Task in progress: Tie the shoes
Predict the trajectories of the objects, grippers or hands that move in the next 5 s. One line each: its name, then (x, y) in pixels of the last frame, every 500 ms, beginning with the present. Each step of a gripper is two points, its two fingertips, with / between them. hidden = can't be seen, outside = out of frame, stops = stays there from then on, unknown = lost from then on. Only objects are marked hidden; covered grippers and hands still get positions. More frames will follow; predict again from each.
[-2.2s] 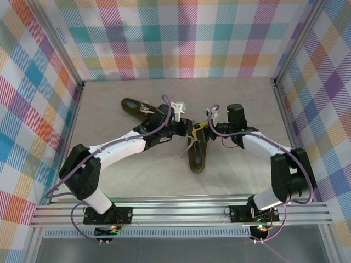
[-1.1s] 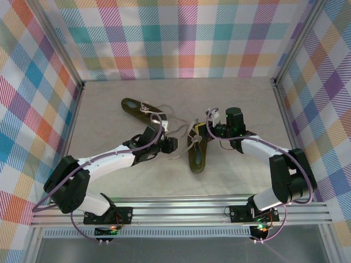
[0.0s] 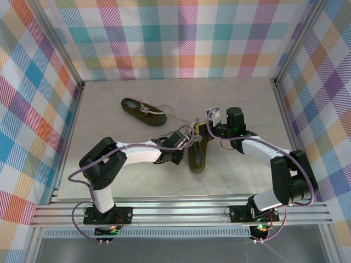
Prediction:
robot's left gripper: (176, 151)/(180, 154) (166, 157)/(166, 157) (156, 161)/(156, 161) (147, 163)/(147, 163) (145, 148)/(156, 147) (167, 130)/(176, 133) (168, 127)/(177, 131) (171, 128)/(177, 131) (163, 133)/(163, 133) (153, 133)/(153, 133) (145, 140)/(145, 140)
robot's right gripper: (198, 125)/(198, 124) (199, 124)/(199, 124) (202, 131)/(202, 131) (200, 134)/(200, 134) (201, 135)/(201, 135) (200, 135)/(200, 135) (200, 135)/(200, 135) (200, 135)/(200, 135) (200, 134)/(200, 134) (200, 129)/(200, 129) (200, 129)/(200, 129)

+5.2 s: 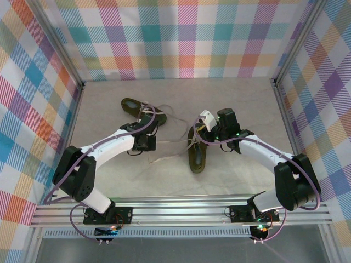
beige shoelace: (186, 144) (188, 144) (191, 145) (194, 146) stops
robot's left gripper: (148, 145)/(148, 145) (172, 157)/(172, 157) (193, 155)/(193, 155) (211, 151)/(211, 151) (220, 148)/(221, 148) (217, 150)/(225, 155) (192, 140)/(201, 144) (179, 127)/(188, 129) (191, 130)/(198, 132) (197, 129)/(198, 129) (195, 129)/(195, 129)
robot's right gripper: (200, 129)/(200, 129) (198, 124)/(198, 124) (196, 124)/(196, 124) (197, 125)/(197, 125) (197, 125)/(197, 125) (198, 125)/(198, 125) (198, 126)/(198, 126) (197, 127)/(197, 127) (197, 128)/(197, 128) (197, 127)/(197, 127) (201, 126)/(208, 125)

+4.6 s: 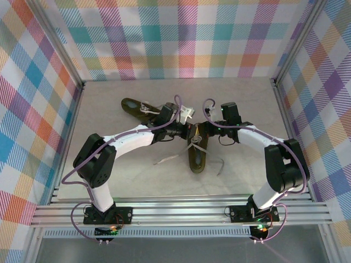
robot's left gripper: (197, 129)/(197, 129) (194, 129)/(194, 129) (192, 129)/(192, 129) (192, 130)/(192, 130) (192, 130)/(192, 130) (192, 131)/(192, 131) (191, 130)/(191, 130) (191, 131)/(191, 131) (191, 131)/(191, 131) (187, 129)/(187, 129) (188, 130)/(188, 130)
robot's right gripper: (198, 127)/(198, 127) (204, 128)/(212, 128) (204, 139)/(209, 141) (199, 136)/(204, 138) (198, 136)/(201, 138) (199, 136)/(200, 137) (201, 140)/(202, 141) (197, 137)/(202, 139) (198, 140)/(203, 142) (202, 142)/(206, 143) (202, 135)/(210, 136)

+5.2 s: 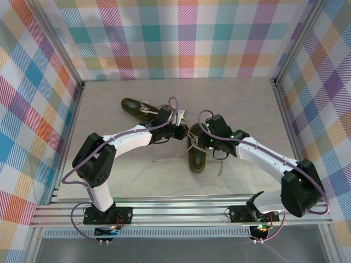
robot's right gripper: (202, 138)/(207, 138) (200, 141)/(205, 142) (199, 138)/(204, 139) (198, 140)/(201, 141) (201, 140)/(201, 140) (200, 135)/(208, 134) (194, 136)/(201, 131) (193, 145)/(195, 141) (193, 146)/(196, 140) stops

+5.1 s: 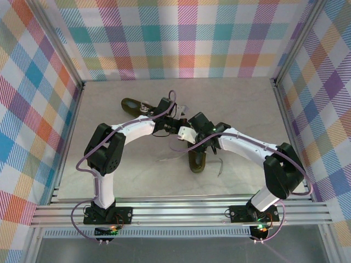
olive green shoe: (197, 148) (197, 148) (197, 148) (196, 151) (196, 155) stops
robot's right gripper: (194, 144)/(197, 137) (195, 142)/(197, 136) (196, 141)/(196, 141) (197, 142)/(197, 142) (196, 145)/(198, 142) (194, 147)/(196, 143) (194, 148)/(195, 145) (194, 148)/(195, 146) (194, 146)/(194, 146) (196, 143)/(196, 143) (197, 143)/(197, 143)

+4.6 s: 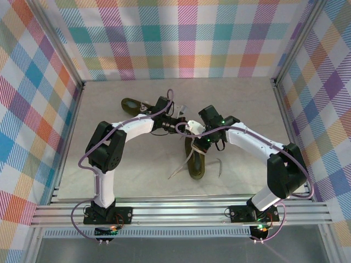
robot's right gripper: (197, 142)/(197, 142) (197, 144)/(198, 142) (196, 146)/(197, 143) (196, 145)/(196, 145) (195, 143)/(195, 143) (195, 142)/(195, 142) (194, 154)/(195, 154) (195, 158)/(197, 155) (194, 151)/(197, 147) stops

